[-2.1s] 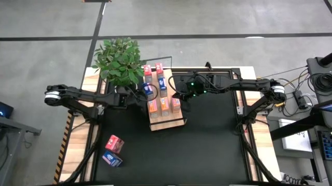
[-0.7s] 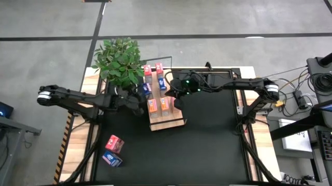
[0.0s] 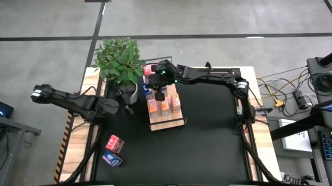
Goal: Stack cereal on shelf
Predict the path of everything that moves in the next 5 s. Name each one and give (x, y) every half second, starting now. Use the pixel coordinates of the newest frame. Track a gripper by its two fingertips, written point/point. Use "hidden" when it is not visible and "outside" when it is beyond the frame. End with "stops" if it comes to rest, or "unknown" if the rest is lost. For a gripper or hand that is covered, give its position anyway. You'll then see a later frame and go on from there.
left gripper: (133, 96)/(134, 98) (133, 97)/(134, 98) (133, 97)/(134, 98) (133, 97)/(134, 98) (133, 97)/(134, 98) (133, 97)/(134, 98) (133, 97)/(134, 98) (132, 99)/(134, 102) (130, 101)/(133, 106) (128, 110)/(129, 117) (124, 127)/(119, 136)
right gripper: (146, 86)/(146, 87) (143, 84)/(144, 85) (144, 83)/(144, 85) (144, 84)/(145, 86) (145, 87)/(145, 88) (146, 87)/(147, 88) (147, 87)/(147, 88) (148, 96)/(148, 97) (149, 104)/(149, 106) (150, 115)/(151, 116) (151, 127)/(152, 129)

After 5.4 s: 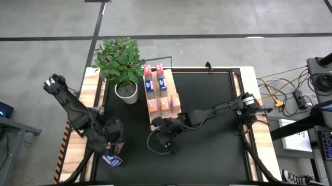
red cereal box: (115, 144) (115, 144) (116, 144) (118, 144) (132, 143) (151, 142) (156, 143) (160, 143) (163, 141) (164, 137) (168, 113)
left gripper: (121, 140)/(112, 150) (119, 140)/(112, 149) (118, 140)/(113, 148) (117, 141)/(115, 148) (129, 140)/(128, 147) (148, 138)/(147, 146) (153, 140)/(153, 147) (157, 140)/(157, 147) (159, 137)/(159, 146) (157, 133)/(158, 146) (153, 127)/(154, 138)
right gripper: (153, 136)/(154, 138) (164, 136)/(165, 137) (166, 138)/(167, 140) (166, 139)/(167, 141) (169, 139)/(170, 141) (170, 139)/(171, 144) (166, 139)/(167, 148) (163, 138)/(164, 149) (165, 137)/(165, 146) (166, 133)/(166, 141) (171, 111)/(170, 119)

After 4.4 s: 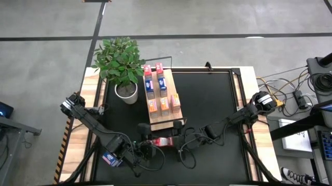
red cereal box: (163, 142) (167, 118) (172, 94) (174, 79) (174, 76) (174, 74) (174, 73) (173, 73) stops
left gripper: (158, 135)/(159, 148) (154, 128)/(155, 140) (149, 121)/(151, 132) (145, 115)/(147, 125) (139, 108)/(143, 118) (133, 101)/(140, 110) (131, 99)/(139, 107) stops
right gripper: (165, 137)/(165, 146) (170, 116)/(169, 123) (175, 94)/(173, 100) (178, 80)/(175, 86) (177, 78)/(175, 83) stops

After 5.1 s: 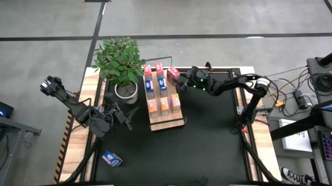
right gripper: (177, 76)/(175, 81) (177, 78)/(176, 81) (177, 79)/(177, 81) (173, 79)/(173, 81) (175, 79)/(175, 81) (168, 70)/(168, 72) (167, 65)/(167, 67) (169, 62)/(169, 64) (170, 66)/(170, 69) (171, 74)/(171, 76) (172, 73)/(172, 75)

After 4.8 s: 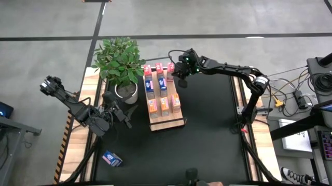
left gripper: (131, 96)/(138, 105) (131, 96)/(138, 105) (131, 96)/(138, 105) (131, 96)/(137, 105) (132, 99)/(138, 108) (140, 111)/(143, 122) (143, 131)/(143, 142) (135, 148)/(132, 159) (119, 154)/(118, 164) (111, 154)/(114, 164) (109, 154)/(113, 163)
right gripper: (171, 73)/(172, 75) (173, 73)/(173, 75) (173, 75)/(174, 77) (175, 76)/(176, 78) (180, 80)/(181, 82) (183, 90)/(183, 92) (185, 99)/(185, 101) (185, 103)/(186, 104) (185, 103)/(186, 105) (185, 108)/(185, 110) (185, 116)/(185, 117)

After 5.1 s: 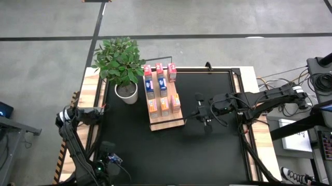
blue cereal box: (113, 159) (113, 158) (114, 159) (118, 159) (123, 158) stops
left gripper: (109, 154)/(113, 163) (110, 154)/(114, 163) (111, 155)/(114, 163) (115, 155)/(118, 163) (120, 154)/(122, 162) (119, 153)/(123, 163) (115, 153)/(122, 165) stops
right gripper: (185, 117)/(185, 119) (185, 118)/(186, 120) (185, 119)/(186, 120) (186, 119)/(186, 121) (189, 121)/(189, 123) (190, 127)/(191, 130) (190, 128)/(191, 131) stops

